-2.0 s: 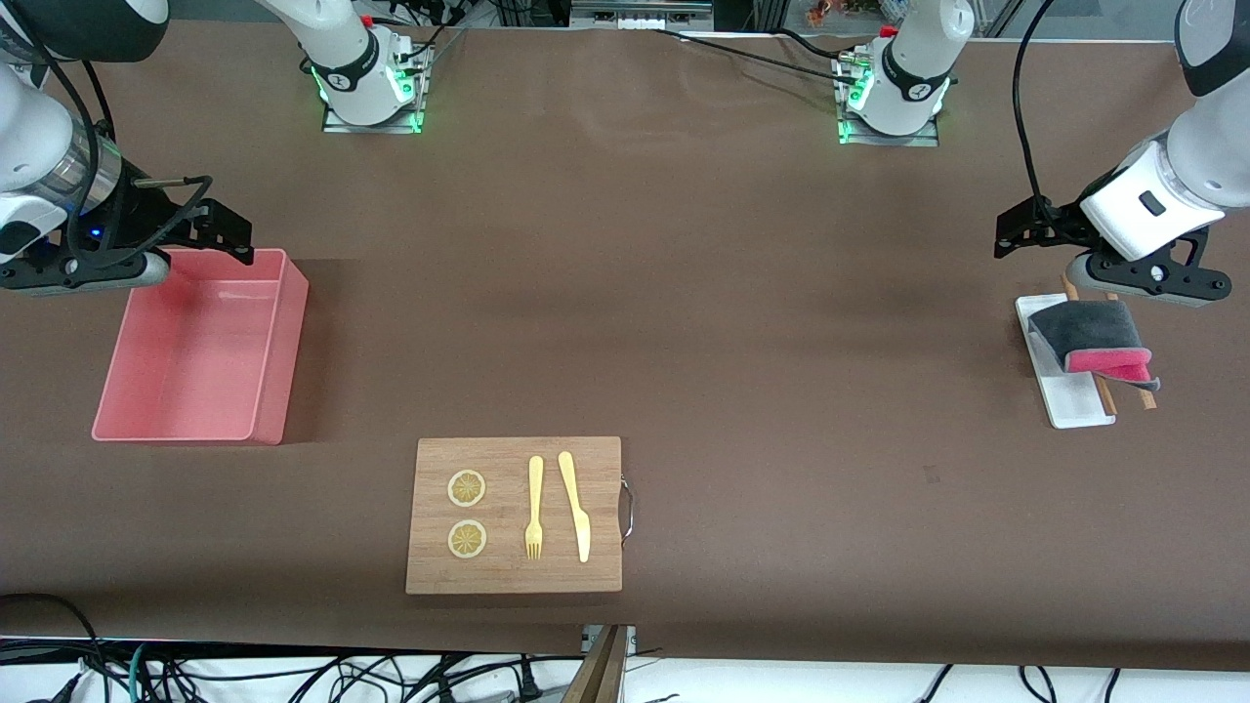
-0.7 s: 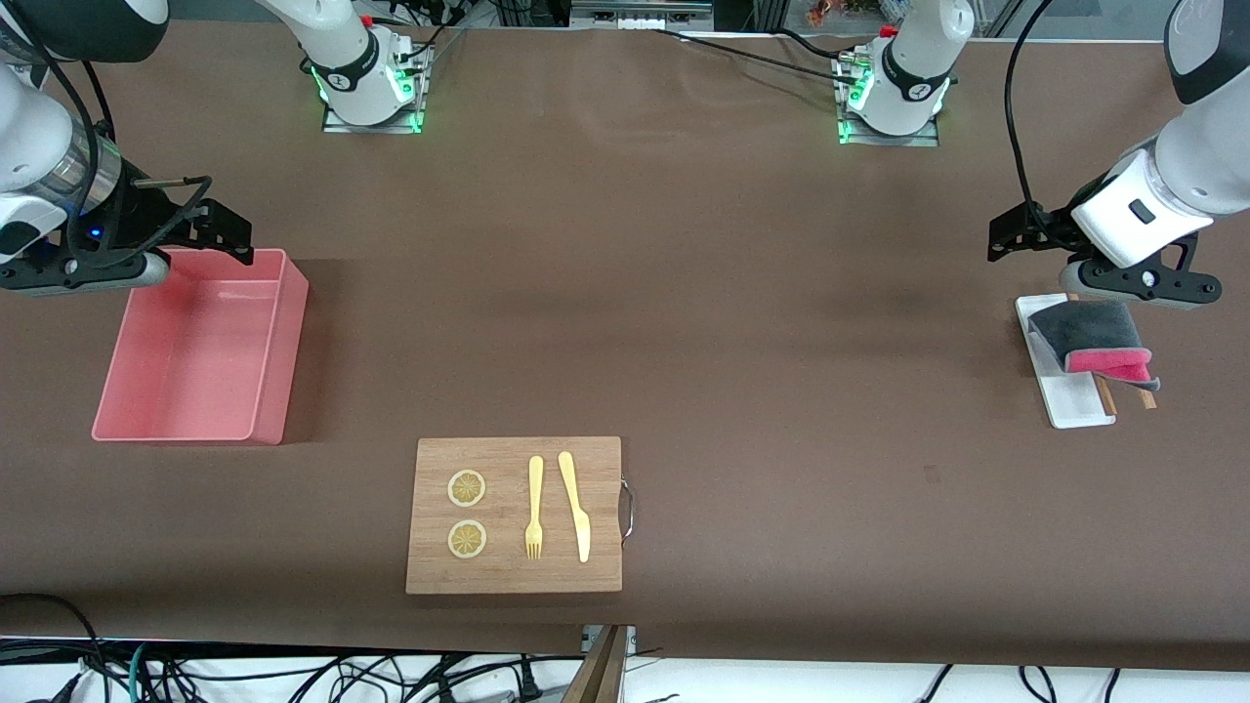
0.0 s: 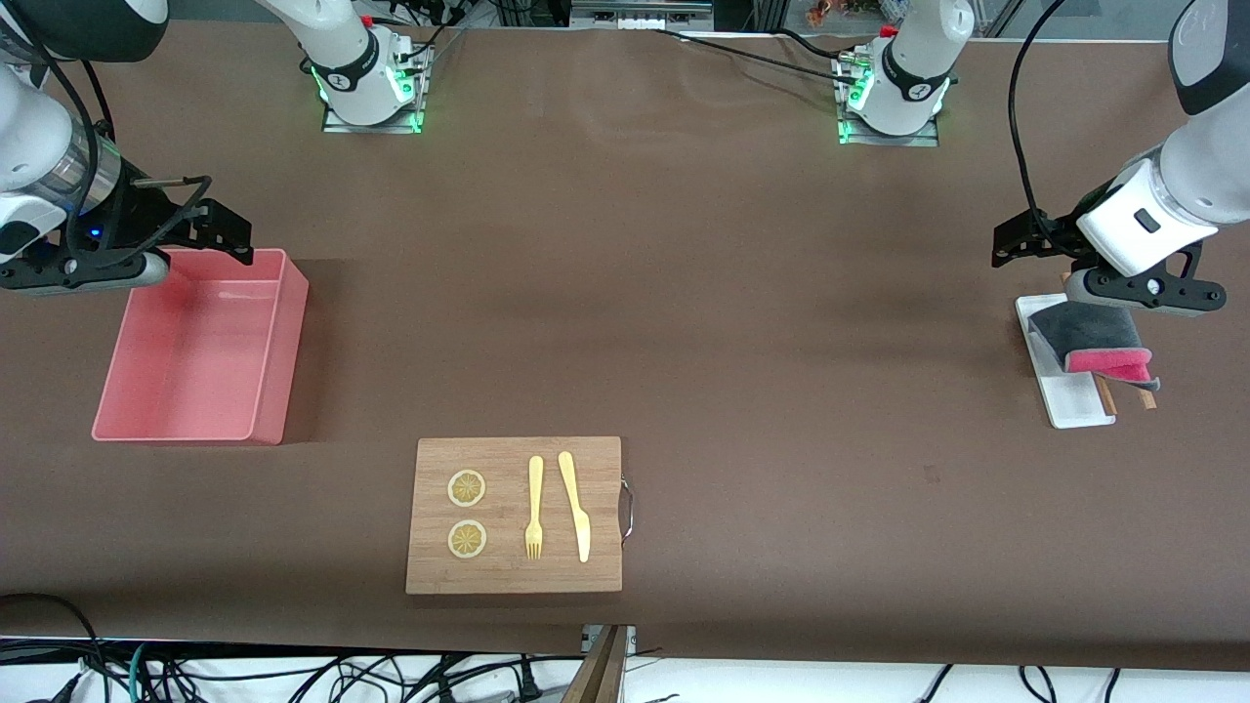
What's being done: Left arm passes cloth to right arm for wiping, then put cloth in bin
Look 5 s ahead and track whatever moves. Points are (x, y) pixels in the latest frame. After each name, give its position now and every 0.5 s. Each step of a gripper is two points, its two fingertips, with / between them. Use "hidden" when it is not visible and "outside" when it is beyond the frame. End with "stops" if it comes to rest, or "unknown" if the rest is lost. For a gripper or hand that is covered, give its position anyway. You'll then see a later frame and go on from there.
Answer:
pink and grey cloth: (1094, 340) (1094, 340) (1094, 340) (1094, 340) (1094, 340) (1097, 346) (1102, 354) (1071, 392) (922, 343) (786, 313) (714, 311)
robot's left gripper: (997, 259)/(1070, 270) (1060, 273)/(1134, 305) (1151, 332)/(1204, 384) (1167, 374)/(1203, 417) (1151, 370)/(1179, 409) (1152, 381)/(1163, 396) (1161, 392)/(1161, 393) (1120, 349)/(1121, 350) (979, 283)/(980, 284) (817, 259)/(818, 260) (737, 283)/(738, 284)
robot's right gripper: (171, 266)/(247, 259) (171, 266)/(247, 259) (170, 266)/(247, 259) (170, 266)/(247, 259) (170, 266)/(247, 259) (170, 266)/(247, 259) (170, 266)/(247, 259) (184, 266)/(260, 257) (227, 239)/(297, 220) (297, 258)/(337, 200) (414, 319)/(419, 254)

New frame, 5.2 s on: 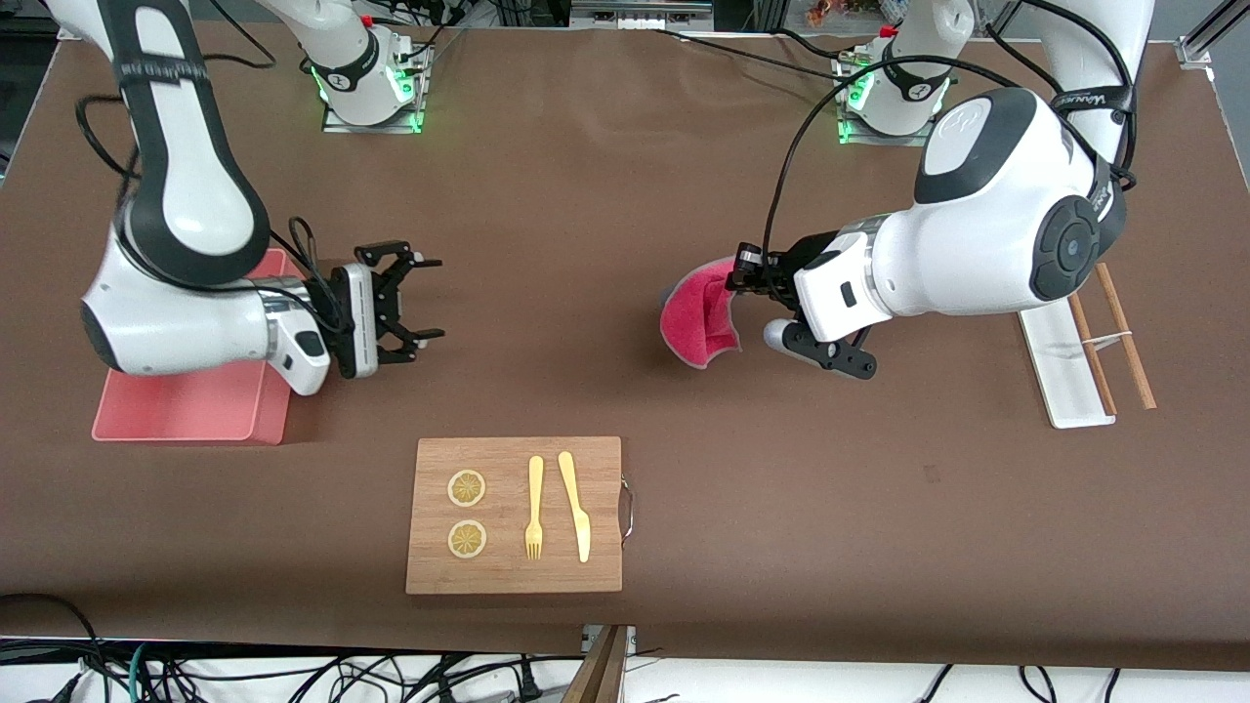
pink and grey cloth: (699, 312) (693, 315) (689, 315) (689, 314) (694, 314) (696, 315) (692, 319) (695, 322) (695, 322) (685, 322) (648, 327)
robot's left gripper: (730, 280)/(731, 281) (715, 284)/(716, 284) (708, 282)/(709, 282) (706, 280)/(707, 280) (706, 280)/(707, 280) (706, 281)/(707, 280) (706, 281)/(707, 280) (706, 281)/(707, 281) (706, 281)/(707, 281) (704, 282)/(711, 282) (697, 287)/(742, 284)
robot's right gripper: (442, 329)/(439, 266) (536, 339)/(528, 277) (604, 337)/(602, 272) (652, 332)/(661, 267) (649, 342)/(660, 276) (646, 356)/(660, 290) (658, 355)/(673, 297) (675, 331)/(676, 325) (674, 331)/(675, 327) (664, 332)/(665, 328) (636, 335)/(637, 331)

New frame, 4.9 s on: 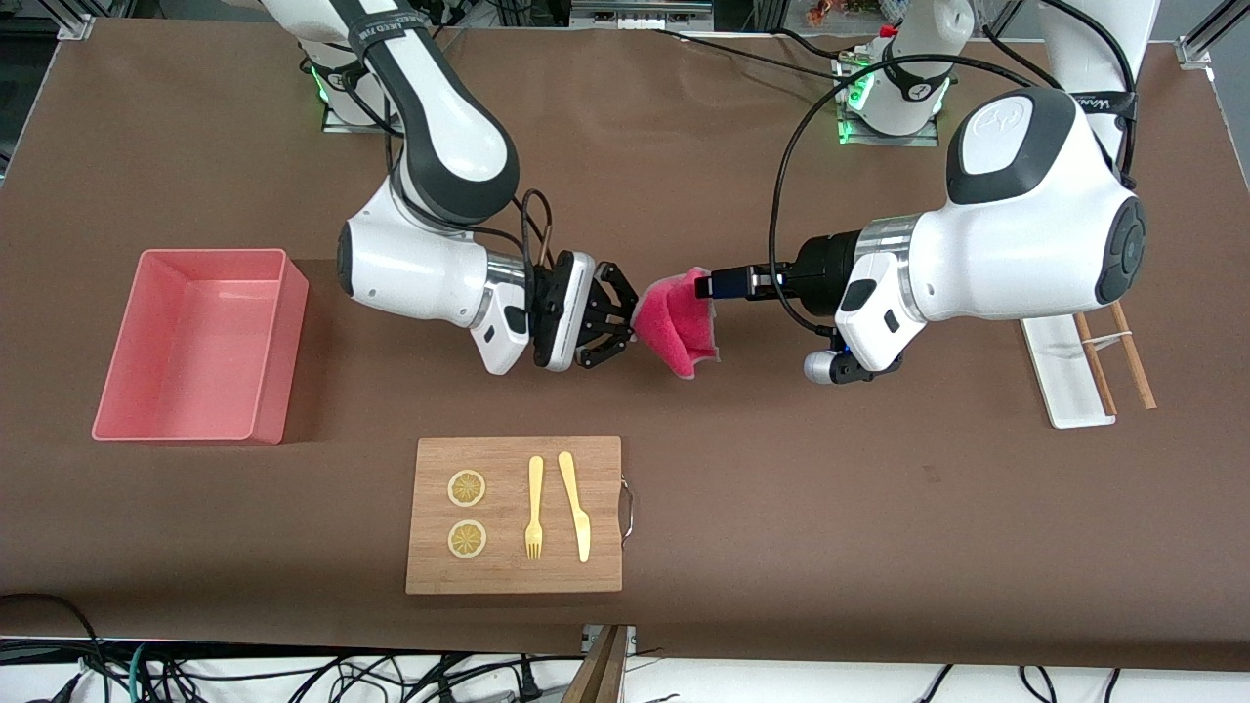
pink and grey cloth: (674, 322) (580, 335) (485, 330) (415, 341) (390, 334) (399, 345) (423, 356) (489, 349) (543, 346) (474, 361) (404, 376)
robot's left gripper: (698, 286)/(733, 284) (735, 288)/(793, 288) (823, 272)/(892, 277) (874, 273)/(950, 289) (936, 287)/(1016, 298) (1032, 276)/(1113, 285) (1038, 276)/(1117, 287) (1029, 276)/(1108, 289) stops
robot's right gripper: (654, 332)/(655, 328) (557, 347)/(558, 343) (449, 322)/(451, 319) (385, 300)/(388, 299) (375, 291)/(378, 291) (385, 314)/(388, 315) (416, 328)/(419, 328) (492, 320)/(494, 321) (564, 309)/(566, 310) (542, 317)/(545, 318) (411, 347)/(415, 348)

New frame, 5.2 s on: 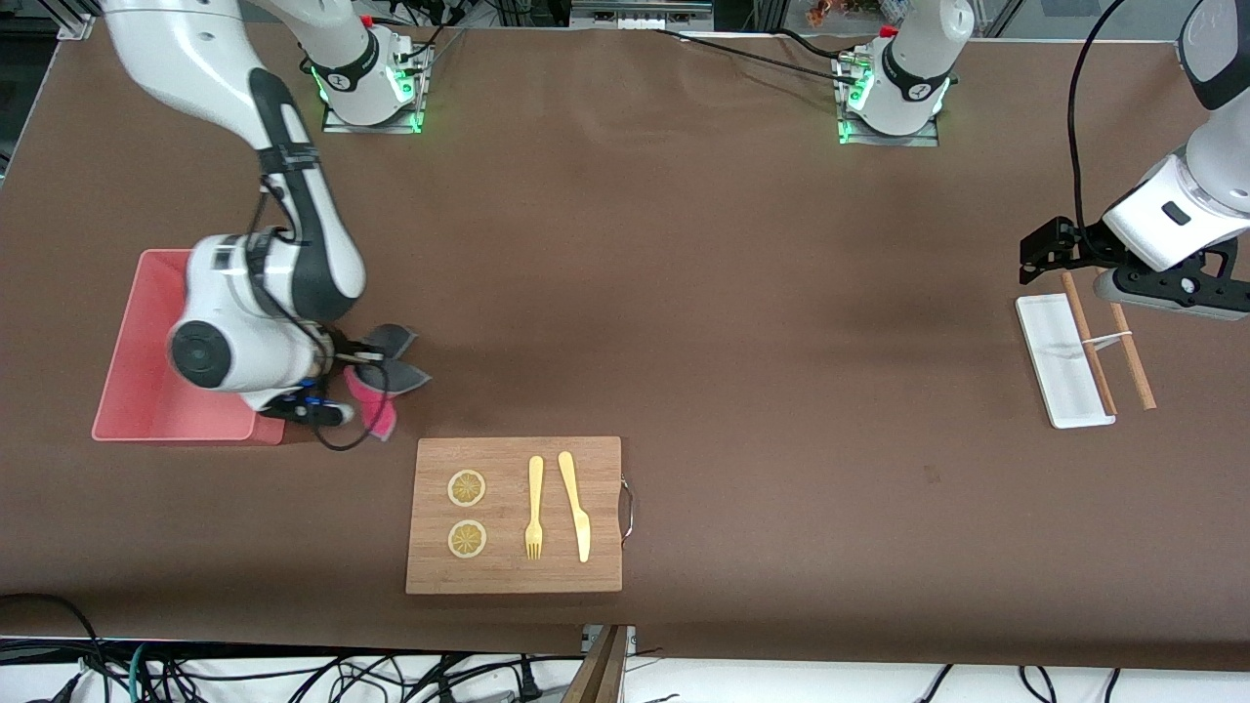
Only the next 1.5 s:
pink and grey cloth: (383, 381) (265, 348) (203, 331) (220, 343)
robot's right gripper: (367, 351)/(370, 351) (247, 318)/(250, 318) (107, 274)/(135, 274) (96, 303)/(166, 299)

